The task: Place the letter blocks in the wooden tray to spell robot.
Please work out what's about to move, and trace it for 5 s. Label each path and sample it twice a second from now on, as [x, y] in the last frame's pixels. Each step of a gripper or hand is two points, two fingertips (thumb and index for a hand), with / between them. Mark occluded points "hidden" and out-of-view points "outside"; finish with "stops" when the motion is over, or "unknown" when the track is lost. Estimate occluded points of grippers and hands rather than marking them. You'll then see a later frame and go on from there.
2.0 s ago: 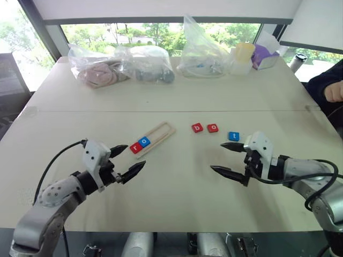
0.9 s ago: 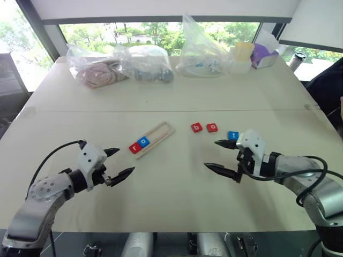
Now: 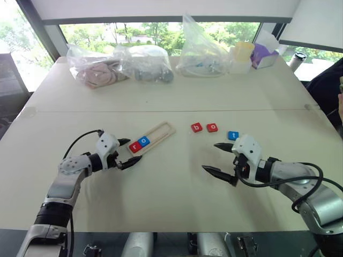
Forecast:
wooden tray: [152, 140] [154, 140] [163, 145] [176, 154] [189, 163] [187, 164] [179, 165] stops
red letter r block: [136, 147] [139, 147] [147, 150] [159, 156] [170, 162] [168, 163] [160, 165] stops
blue letter o block: [144, 141] [147, 142] [157, 145] [169, 153] [182, 162] [180, 162] [171, 163] stops
red letter b block: [197, 127] [199, 128] [200, 128] [200, 128] [200, 128] [195, 128] [187, 128] [186, 128] [187, 130] [200, 140] [226, 155]
red letter o block: [212, 127] [214, 128] [216, 129] [216, 129] [216, 129] [211, 128] [202, 128] hidden hidden hidden [203, 127]
blue letter t block: [233, 136] [235, 137] [237, 138] [237, 138] [236, 138] [232, 136] hidden hidden hidden hidden [222, 134]
smartphone: [342, 85] hidden hidden hidden hidden [341, 91] [333, 91] stops
left gripper: [131, 140]/[143, 156] [135, 140]/[145, 156] [144, 143]/[153, 159] [157, 147]/[163, 167] [170, 152]/[172, 174] [165, 153]/[168, 176] [133, 159]/[139, 182] [135, 144]/[148, 164] [135, 143]/[148, 162] [137, 141]/[151, 159] [142, 140]/[155, 159]
right gripper: [213, 145]/[202, 166] [213, 145]/[201, 166] [214, 145]/[202, 166] [217, 144]/[204, 165] [220, 143]/[207, 163] [215, 139]/[203, 161] [199, 124]/[185, 141] [181, 121]/[173, 131] [183, 125]/[177, 132] [198, 135]/[194, 142] [225, 150]/[219, 156]
human hand: outside outside outside outside outside [342, 99]/[336, 96] [339, 95]/[323, 91] stops

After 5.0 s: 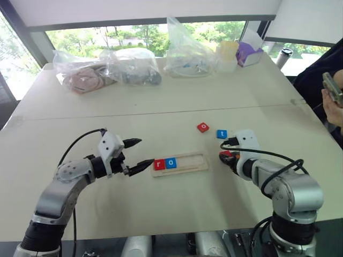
red letter b block: [226, 155] [226, 156] [226, 156] [225, 155] [212, 155] [187, 159] [183, 160] stops
left gripper: [142, 140]/[155, 159] [141, 142]/[153, 163] [139, 145]/[151, 167] [137, 145]/[150, 166] [138, 146]/[151, 167] [138, 148]/[151, 169] [138, 147]/[151, 169] [139, 147]/[152, 169] [139, 146]/[152, 168] stops
right gripper: [225, 150]/[219, 156] [227, 147]/[215, 158] [225, 148]/[226, 172] [221, 148]/[222, 168] [211, 150]/[212, 161] [186, 153]/[187, 165] [182, 154]/[183, 167] [181, 155]/[182, 167] [180, 153]/[182, 170] [182, 146]/[184, 167] [191, 135]/[189, 151]

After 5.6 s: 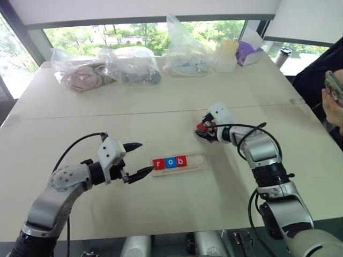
red letter o block: [203, 127] [210, 133] [225, 146] [230, 154] [232, 155] [232, 155] [223, 156] [208, 156] [194, 157] stops
right gripper: [203, 121]/[195, 131] [209, 129]/[204, 135] [224, 142]/[219, 148] [227, 145]/[219, 155] [227, 140]/[220, 158] [229, 142]/[226, 164] [220, 146]/[220, 166] [206, 149]/[206, 165] [191, 152]/[192, 164] [189, 151]/[190, 164] [189, 149]/[189, 169]

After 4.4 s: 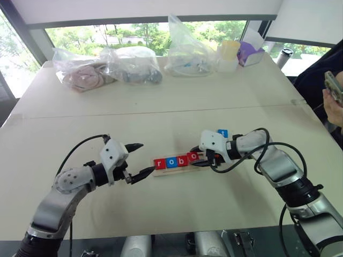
blue letter t block: [222, 134] [222, 134] [222, 134] hidden hidden hidden [222, 133] [225, 132] [226, 151] [224, 156] [226, 156]
left gripper: [144, 145]/[156, 167] [144, 144]/[156, 166] [144, 144]/[156, 166] [145, 145]/[156, 167] [146, 144]/[158, 166] [147, 144]/[160, 166] [147, 144]/[160, 166] [148, 142]/[160, 163] [151, 143]/[162, 165] stops
right gripper: [190, 151]/[191, 164] [189, 150]/[190, 168] [191, 141]/[189, 164] [196, 124]/[190, 144] [196, 126]/[190, 146] [196, 127]/[190, 149] [225, 124]/[214, 136] [226, 127]/[220, 134] [225, 147]/[220, 153] [229, 146]/[221, 165] [224, 140]/[223, 162]

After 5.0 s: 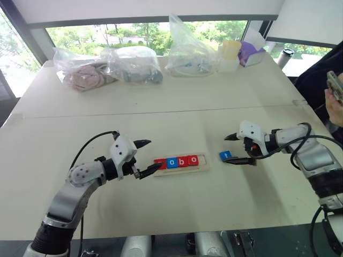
blue letter t block: [226, 156] [224, 156] [216, 157] [205, 158] [203, 159] [201, 159] stops
left gripper: [152, 141]/[162, 163] [148, 145]/[159, 168] [147, 149]/[157, 174] [150, 147]/[159, 173] [151, 147]/[161, 173] [152, 147]/[162, 173] [151, 146]/[163, 172] stops
right gripper: [224, 139]/[222, 161] [223, 146]/[224, 164] [215, 151]/[216, 163] [205, 152]/[205, 165] [202, 153]/[203, 165] [200, 153]/[201, 165] [198, 153]/[200, 164] [197, 149]/[199, 169] [198, 135]/[198, 156] [198, 127]/[196, 148] [197, 131]/[196, 152]

